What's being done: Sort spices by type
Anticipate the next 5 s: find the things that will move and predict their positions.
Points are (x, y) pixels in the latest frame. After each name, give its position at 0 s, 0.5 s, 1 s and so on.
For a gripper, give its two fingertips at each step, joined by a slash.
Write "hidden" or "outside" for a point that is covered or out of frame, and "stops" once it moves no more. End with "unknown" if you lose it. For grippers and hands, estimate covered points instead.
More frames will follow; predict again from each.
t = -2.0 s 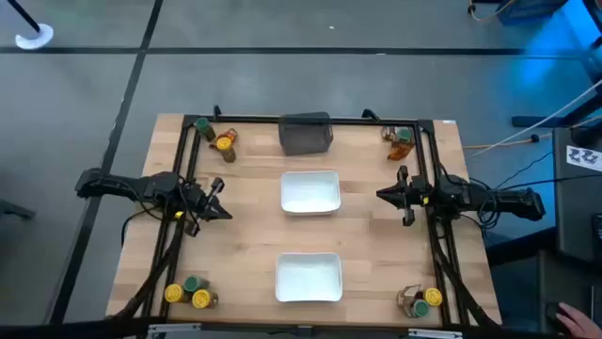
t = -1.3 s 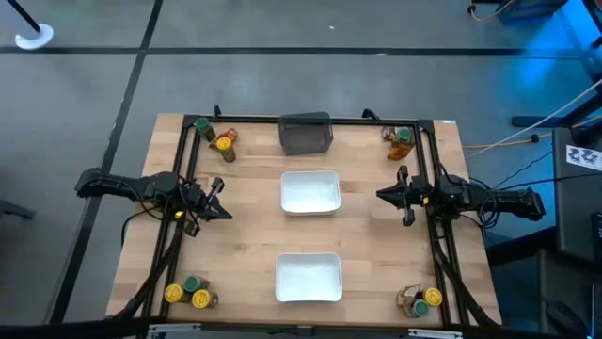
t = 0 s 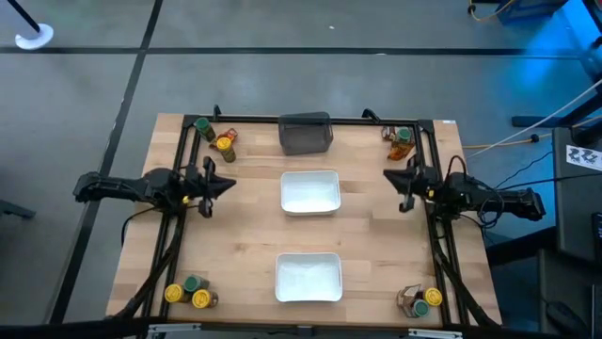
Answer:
yellow-lidded spice jar: (226, 150) (226, 150) (226, 150) (226, 150) (226, 150) (226, 150) (226, 150) (226, 150) (226, 150) (229, 146) (246, 132)
robot's left gripper: (236, 183)/(236, 183) (223, 158)/(223, 158) (227, 127)/(227, 127) (219, 113)/(227, 118) (220, 121)/(233, 127) (221, 130)/(233, 138) (219, 138)/(230, 147) (217, 139)/(228, 148) (218, 147)/(228, 155) (221, 146)/(230, 153) (243, 124)/(251, 131)
robot's right gripper: (384, 171)/(384, 169) (391, 159)/(391, 157) (385, 164)/(386, 162) (383, 167)/(383, 166) stops

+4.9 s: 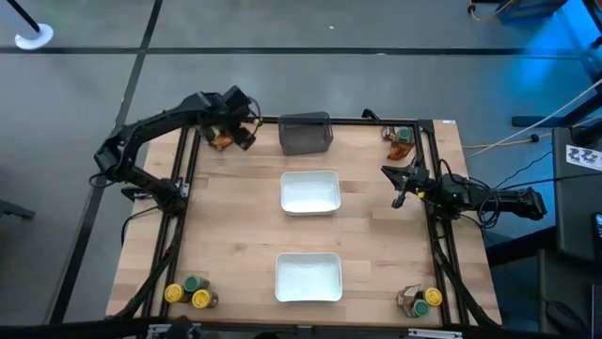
yellow-lidded spice jar: (239, 135) (267, 125) (287, 120) (286, 126) (286, 131) (286, 131) (286, 123) (286, 124) (286, 128) stops
robot's left gripper: (237, 129)/(245, 136) (264, 116)/(272, 124) (284, 112)/(291, 121) (285, 119)/(292, 128) (282, 119)/(289, 128) (281, 119)/(288, 128) (280, 105)/(288, 115) (282, 114)/(290, 124) (282, 118)/(290, 128) (280, 112)/(289, 124) (257, 101)/(268, 113)

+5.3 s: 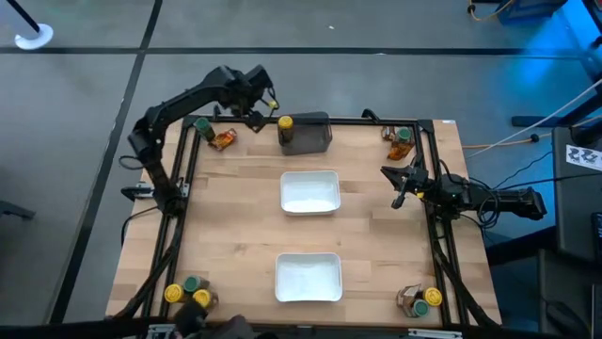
orange packet: (223, 140) (223, 140) (223, 140) (225, 140) (229, 140) (233, 139) (238, 140) (245, 140) hidden hidden hidden
robot's left gripper: (238, 109)/(250, 121) (232, 130)/(244, 141) (231, 129)/(242, 141) (228, 130)/(235, 137) (233, 132)/(234, 134) (239, 131)/(239, 131) (251, 122)/(251, 122) (251, 124)/(253, 127) (253, 135)/(257, 142) (254, 140)/(258, 147) (254, 134)/(257, 139)

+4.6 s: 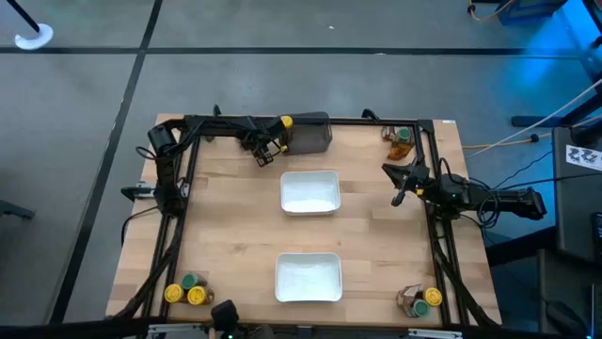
robot's left gripper: (254, 138)/(258, 145) (254, 135)/(256, 138) (257, 139)/(257, 139) (262, 139)/(262, 139) (298, 168)/(298, 169) (308, 192)/(308, 192) (306, 184)/(307, 189) (300, 179)/(302, 189) (278, 201)/(281, 211) (264, 236)/(268, 246) (260, 274)/(264, 284)

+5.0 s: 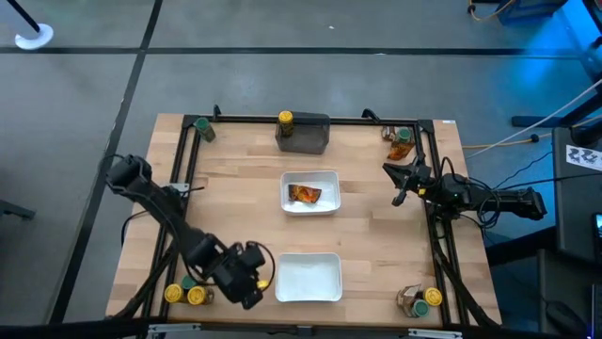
robot's left gripper: (260, 276)/(264, 286) (246, 286)/(250, 296) (252, 266)/(257, 275) (258, 251)/(262, 261) (247, 252)/(251, 262) (225, 263)/(228, 274) (219, 246)/(224, 256) (234, 174)/(243, 180) (220, 125)/(230, 129) (210, 115)/(220, 117) (212, 109)/(221, 112)

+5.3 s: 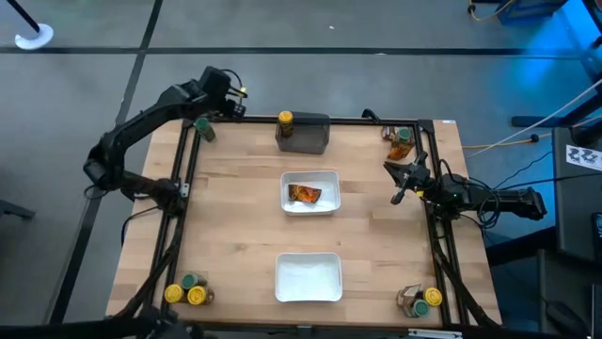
green-lidded spice jar: (205, 130) (205, 130) (205, 130) (205, 130) (205, 130) (205, 130) (207, 131) (214, 134) (219, 136) stops
robot's left gripper: (224, 102)/(232, 106) (236, 96)/(238, 97) (216, 94)/(232, 100) (207, 113)/(222, 119) (197, 115)/(212, 122) (199, 121)/(213, 129) (202, 124)/(215, 132) (211, 128)/(224, 138) (213, 123)/(226, 131) (211, 125)/(225, 131) (214, 131)/(229, 136)

